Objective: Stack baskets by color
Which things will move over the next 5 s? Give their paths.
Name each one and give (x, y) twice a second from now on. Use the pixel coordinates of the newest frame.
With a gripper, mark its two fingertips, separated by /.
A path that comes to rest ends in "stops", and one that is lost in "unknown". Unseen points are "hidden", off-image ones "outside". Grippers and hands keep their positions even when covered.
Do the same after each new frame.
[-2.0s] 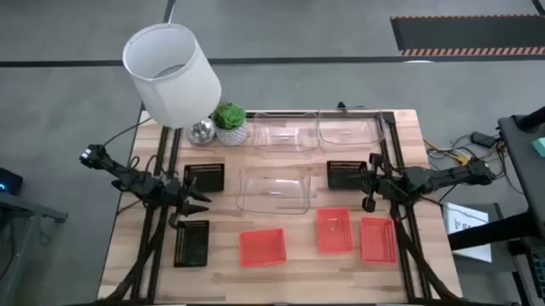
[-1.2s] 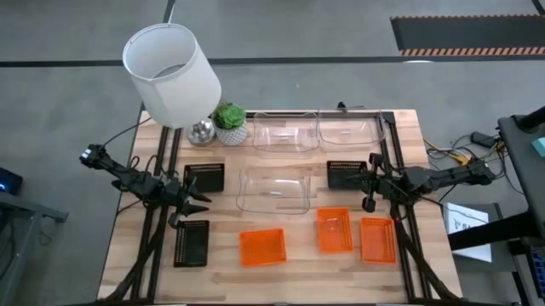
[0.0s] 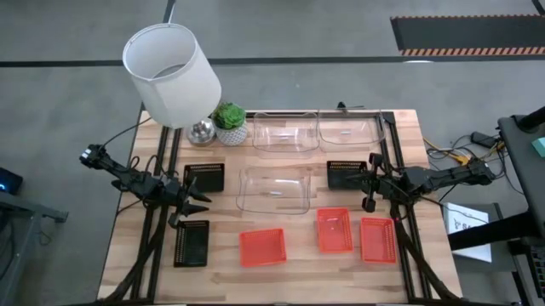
robot's left gripper: (211, 202)/(209, 208) (211, 202)/(209, 208) (211, 203)/(209, 209) (211, 202)/(209, 209) (201, 189)/(199, 196) (185, 176)/(183, 183) (184, 175)/(182, 182) (190, 178)/(188, 185) (190, 178)/(189, 185) (176, 167)/(175, 175) (180, 170)/(179, 178)
robot's right gripper: (344, 181)/(344, 181) (344, 181)/(344, 181) (344, 181)/(344, 181) (344, 181)/(344, 181) (344, 181)/(344, 181) (345, 180)/(345, 180) (349, 172)/(349, 172) (339, 172)/(339, 172) (310, 181)/(310, 181) (296, 194)/(296, 194) (282, 203)/(282, 196)

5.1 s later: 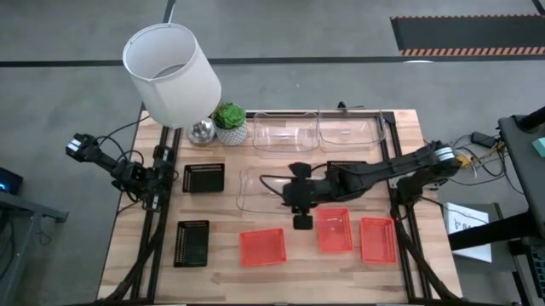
clear plastic bin: (273, 190) (273, 190) (273, 190) (273, 190) (273, 189) (272, 189) (272, 182) (279, 150) (282, 122) stops
robot's left gripper: (179, 169)/(179, 177) (170, 163)/(169, 170) stops
robot's right gripper: (280, 203)/(280, 194) (270, 216)/(270, 204) (269, 220)/(269, 209) (269, 215)/(268, 212) (268, 214)/(268, 214) (269, 213)/(269, 213) (273, 205)/(273, 205) (279, 179)/(279, 179) (284, 140)/(284, 140) stops

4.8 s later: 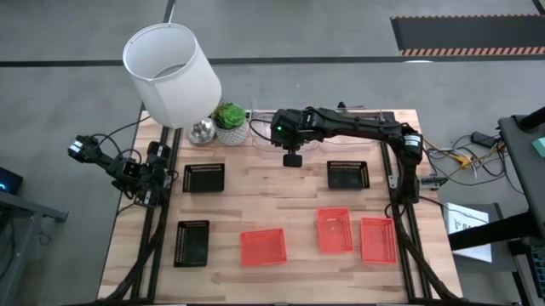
clear plastic bin: (284, 118) (285, 119) (285, 120) (285, 124) (284, 126) (283, 127) stops
robot's left gripper: (171, 163)/(169, 171) (171, 163)/(169, 171) (171, 163)/(169, 171) (170, 163)/(169, 171) (170, 163)/(169, 171) (170, 163)/(169, 171) (170, 163)/(169, 171) (170, 163)/(169, 171) (170, 163)/(169, 171) (170, 163)/(169, 171) (190, 164)/(190, 171)
robot's right gripper: (282, 141)/(282, 141) (282, 140)/(282, 140) (282, 140)/(282, 140) (282, 143)/(282, 143) (281, 145)/(281, 145) (279, 146)/(279, 146) (279, 146)/(279, 146) (282, 149)/(282, 149) (280, 149)/(280, 149) (278, 147)/(278, 141) (280, 165)/(280, 158)

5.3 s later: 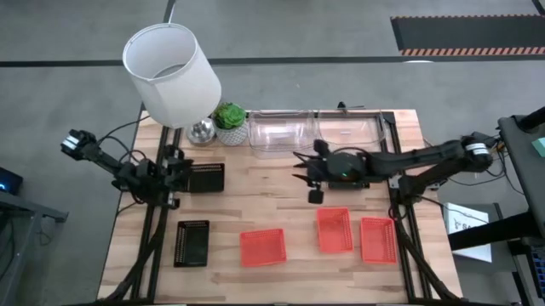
robot's left gripper: (200, 165)/(200, 172) (234, 171)/(236, 177) (273, 173)/(275, 180) (309, 175)/(310, 182) (332, 176)/(333, 182) (339, 181)/(340, 187) (339, 181)/(340, 191) (338, 181)/(340, 190) (338, 175)/(338, 186) (344, 177)/(343, 186) (344, 181)/(343, 188)
robot's right gripper: (293, 172)/(294, 166) (310, 178)/(310, 173) (322, 172)/(322, 168) (338, 175)/(338, 172) (351, 178)/(350, 175) (361, 178)/(361, 174) stops

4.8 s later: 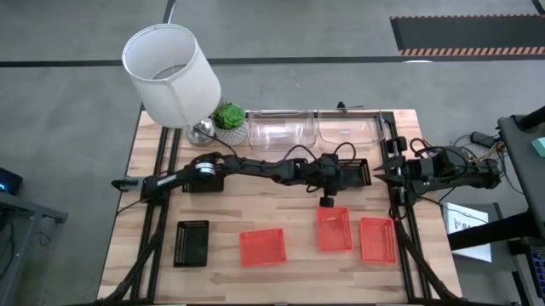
black basket: (349, 173) (349, 173) (349, 169) (348, 166) (317, 170) (266, 180) (237, 183) (222, 180) (208, 178) stops
robot's left gripper: (345, 180)/(344, 187) (342, 179)/(341, 188) (340, 183)/(340, 187) (339, 181)/(339, 181) (312, 186)/(312, 186) (244, 195)/(244, 195) (215, 183)/(215, 183) (223, 196)/(223, 196) (199, 191)/(199, 191) (196, 186)/(196, 186) (194, 185)/(194, 189)

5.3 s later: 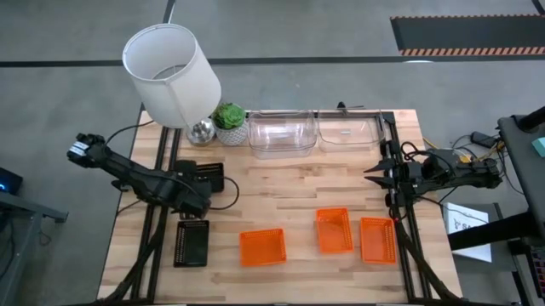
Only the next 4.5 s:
red basket: (334, 229) (334, 229) (334, 229) (334, 229) (334, 229) (334, 229) (334, 229) (333, 228) (326, 222) (291, 219)
robot's left gripper: (199, 184)/(198, 192) (241, 198)/(242, 206) (257, 209)/(257, 217) (258, 211)/(258, 219) (256, 191)/(256, 199) (252, 187)/(253, 195) (242, 181)/(243, 190) (236, 180)/(237, 189) (235, 181)/(236, 189) (230, 176)/(232, 184)
robot's right gripper: (357, 178)/(357, 175) (356, 179)/(356, 176) (346, 183)/(346, 180) (330, 189)/(330, 186) (325, 214)/(324, 211) (331, 227)/(333, 223) (315, 236)/(323, 228) (315, 240)/(320, 235) (312, 236)/(313, 236) (294, 229)/(294, 229)

